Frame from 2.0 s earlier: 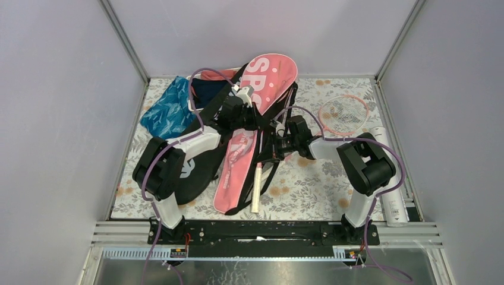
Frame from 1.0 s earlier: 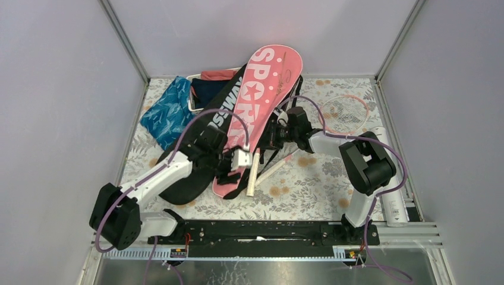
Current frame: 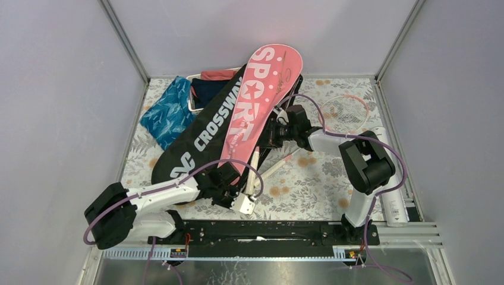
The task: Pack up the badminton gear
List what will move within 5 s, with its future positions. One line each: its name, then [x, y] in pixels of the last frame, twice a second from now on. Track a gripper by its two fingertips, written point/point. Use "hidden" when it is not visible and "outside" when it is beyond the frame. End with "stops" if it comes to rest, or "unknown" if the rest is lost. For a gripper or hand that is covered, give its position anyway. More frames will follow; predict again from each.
robot's left gripper: [231, 203]/[231, 205] [233, 206]/[233, 206] [239, 198]/[231, 213] [239, 185]/[233, 203] [231, 197]/[229, 203] [234, 203]/[234, 203] [237, 204]/[237, 204] [240, 205]/[240, 205] [244, 198]/[239, 212] [245, 176]/[242, 195] [240, 160]/[246, 178]

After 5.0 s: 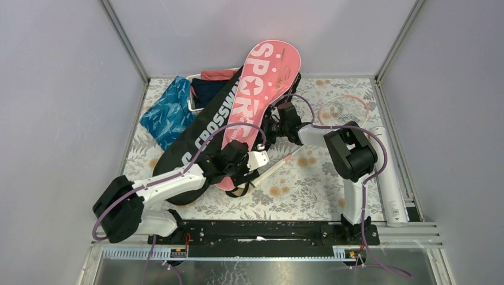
pink SPORT racket bag: [257, 112] [257, 112] [258, 112] [260, 112] [260, 113] [260, 116] [261, 118] [262, 120] [262, 121] [263, 123] [266, 129]
pink racket with white grip: [313, 139] [313, 139] [313, 139] [313, 139] [313, 139] [313, 139] [313, 139] [313, 139] [316, 140] [322, 142] [322, 144]
robot's left gripper: [240, 159]/[246, 176] [243, 160]/[245, 164] [251, 162]/[251, 162] stops
robot's right gripper: [250, 140]/[250, 141] [249, 140]/[250, 141] [248, 139]/[249, 139] [246, 137]/[247, 137] [249, 137]/[259, 140] [277, 134]/[290, 133] [310, 132]/[325, 134] [313, 132]/[325, 135] [321, 133]/[323, 134] stops

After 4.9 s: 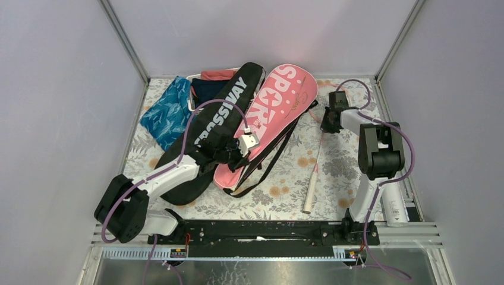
pink SPORT racket bag: [265, 128] [267, 131] [267, 131] [267, 131] [267, 131] [267, 130] [270, 129] [274, 128] [277, 128] stops
pink racket with white grip: [321, 142] [326, 151] [331, 158] [332, 161] [332, 162] [331, 165] [326, 171] [321, 174] [321, 175] stops
robot's left gripper: [251, 163]/[251, 163] [257, 153]/[257, 153] [273, 142]/[281, 155] [278, 137]/[286, 148] [275, 130]/[282, 139] [276, 133]/[277, 134] [278, 127]/[278, 127] [281, 120]/[281, 120] [282, 117]/[282, 117] [284, 114]/[284, 114] [286, 114]/[286, 114]
robot's right gripper: [324, 131]/[324, 131] [329, 137]/[329, 137] [335, 145]/[335, 145] [334, 147]/[334, 147] [335, 148]/[335, 148] [333, 148]/[333, 148] [326, 156]/[326, 156] [320, 159]/[320, 159] [322, 161]/[322, 161] stops

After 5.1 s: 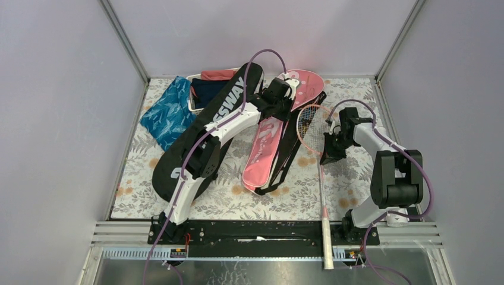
pink SPORT racket bag: [280, 129] [281, 131] [281, 135] [281, 138] [280, 140] stops
pink racket with white grip: [321, 178] [316, 168] [310, 158] [305, 150] [299, 144] [292, 142] [289, 142] stops
robot's left gripper: [287, 115]/[287, 115] [290, 120]/[290, 120] [296, 126]/[296, 126] [295, 137]/[295, 137] [296, 137]/[296, 137] [295, 137]/[295, 137] [290, 135]/[297, 138] [277, 132]/[291, 143] [278, 165]/[287, 184] [280, 169]/[289, 189] [280, 171]/[285, 182]
robot's right gripper: [321, 163]/[321, 163] [317, 155]/[317, 155] [309, 147]/[309, 147] [303, 135]/[303, 135] [302, 129]/[302, 129] [293, 126]/[293, 126] [292, 125]/[301, 130] [299, 143]/[310, 145] [308, 148]/[319, 148] [311, 150]/[323, 150] [312, 150]/[323, 151]

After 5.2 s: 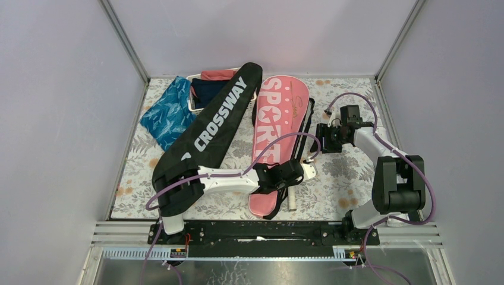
pink SPORT racket bag: [278, 143] [277, 140] [277, 138] [276, 135] [276, 134] [275, 133] stops
pink racket with white grip: [287, 142] [287, 139] [286, 136] [285, 134] [283, 133] [281, 132] [280, 132] hidden hidden hidden hidden
robot's left gripper: [282, 175]/[283, 179] [281, 171]/[281, 171] [279, 166]/[279, 166] [279, 161]/[279, 161] [282, 161]/[282, 161] [278, 162]/[279, 163] [272, 160]/[277, 178] [265, 192]/[264, 209] [263, 208]/[263, 208] [259, 211]/[259, 211] [254, 211]/[254, 211]
robot's right gripper: [311, 150]/[322, 151] [301, 160]/[310, 162] [290, 165]/[298, 168] [282, 169]/[288, 170] [280, 165]/[281, 165] [276, 165]/[277, 166] [275, 165]/[276, 166] stops

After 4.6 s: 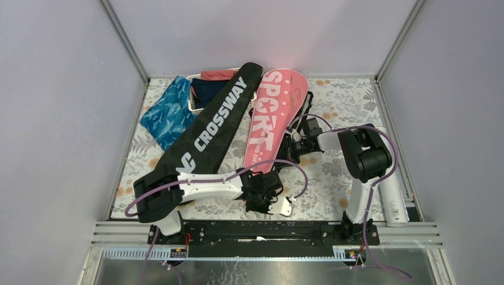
robot's left gripper: [258, 212]/[258, 212] [254, 210]/[254, 210] [261, 211]/[261, 211] [262, 217]/[262, 217] [264, 214]/[261, 220] [262, 195]/[257, 211] [262, 200]/[258, 212] [264, 206]/[263, 209] [262, 213]/[262, 213] [263, 216]/[263, 216] [271, 203]/[264, 220]

